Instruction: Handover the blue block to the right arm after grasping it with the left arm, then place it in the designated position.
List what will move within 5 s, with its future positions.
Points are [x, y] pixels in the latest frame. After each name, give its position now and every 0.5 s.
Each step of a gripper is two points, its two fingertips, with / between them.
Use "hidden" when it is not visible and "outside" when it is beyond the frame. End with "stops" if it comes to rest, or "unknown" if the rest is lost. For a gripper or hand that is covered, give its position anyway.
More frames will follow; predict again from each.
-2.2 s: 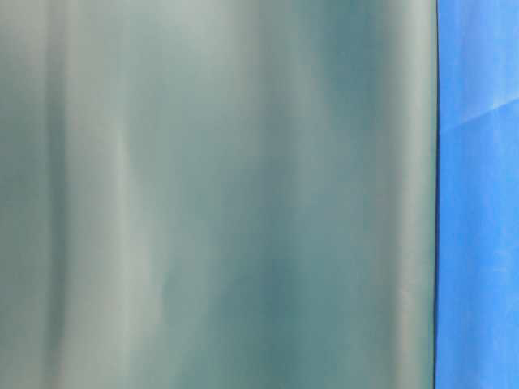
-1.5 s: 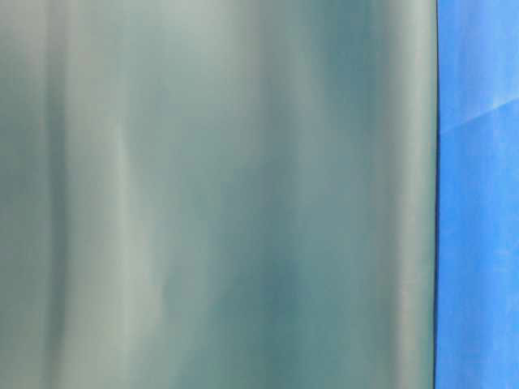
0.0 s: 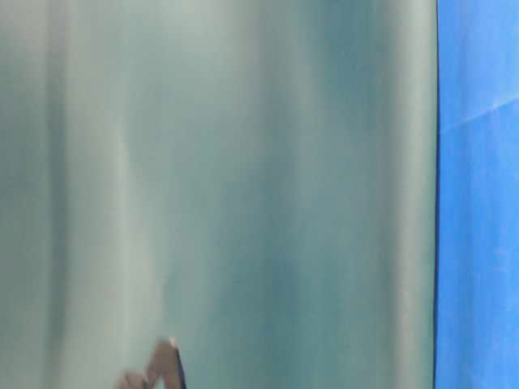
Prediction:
left gripper: [131, 373]/[170, 340] [181, 314]/[195, 293] [231, 255]/[221, 246] [290, 234]/[273, 230] [335, 260]/[330, 252] [337, 263]/[331, 254] [337, 263]/[331, 254] [346, 267]/[340, 257] [450, 285]/[438, 271] outside outside

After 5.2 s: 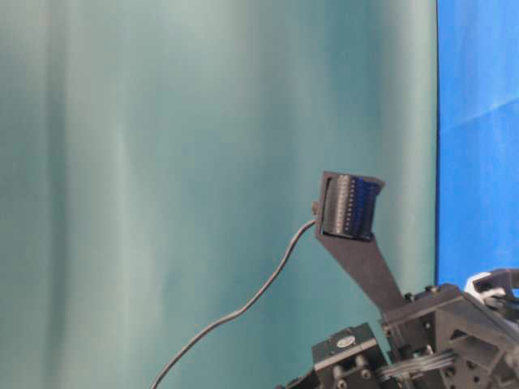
blue block: hidden hidden hidden [423, 325] [289, 345] [253, 349] [252, 349] [243, 338] [218, 321] [184, 304] [162, 293]
left gripper: outside outside outside [472, 315]/[450, 301] [327, 337]/[314, 321] [290, 340]/[280, 326] [289, 339]/[279, 326] [276, 324]/[269, 314] [238, 301]/[245, 290] [193, 278]/[211, 265] [167, 266]/[187, 253]

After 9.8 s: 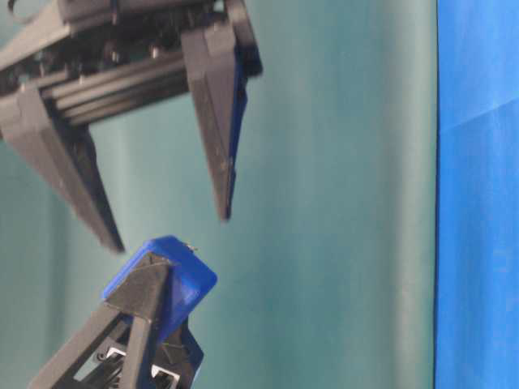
blue block: [159, 289] [158, 289] [159, 289] [162, 289] [166, 288] [160, 236] [146, 111] [146, 80] [149, 73] [152, 65] [155, 64]
left gripper: [162, 258]/[185, 248] [161, 259]/[184, 249] [165, 259]/[186, 249] [168, 259]/[189, 249] [154, 260]/[190, 251] [153, 282]/[188, 263] [150, 332]/[182, 301] [149, 342]/[180, 309] stops
right gripper: [119, 250]/[225, 219] [100, 315]/[217, 291] [111, 318]/[219, 297] [116, 317]/[222, 295] [120, 316]/[225, 294] [127, 270]/[220, 240] [118, 151]/[202, 120] [125, 111]/[188, 90] [135, 91]/[176, 82] [146, 71]/[164, 74] [148, 71]/[166, 74]

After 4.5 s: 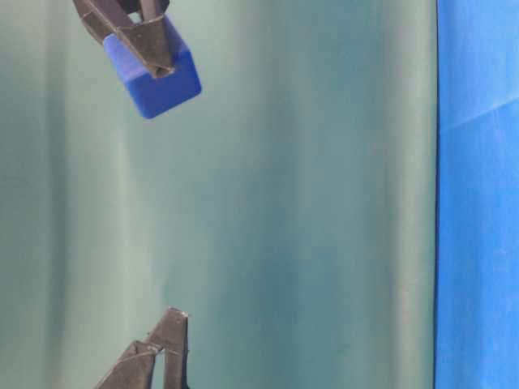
blue block: [152, 65] [155, 64] [156, 64] [158, 63] [193, 47] [233, 29] [249, 41] [336, 101] [465, 186] hidden hidden
right gripper: [146, 71]/[164, 74] [148, 71]/[166, 74] [148, 71]/[166, 74] [150, 71]/[168, 73] [184, 59]/[209, 54] [222, 46]/[254, 33] [238, 58]/[272, 45] [326, 118]/[367, 107] [456, 204]/[507, 198] outside outside

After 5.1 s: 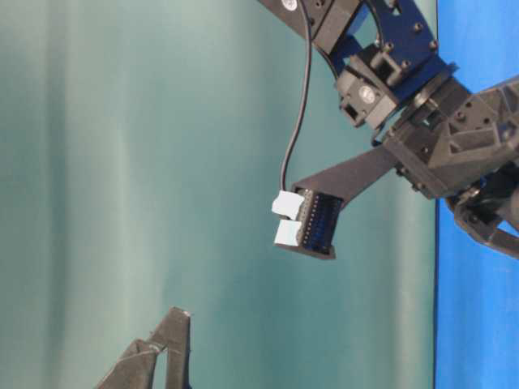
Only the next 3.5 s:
right gripper: outside outside outside [444, 226]/[454, 208] [291, 139]/[304, 131] [214, 102]/[220, 96] [189, 112]/[194, 108] [163, 123]/[169, 121]

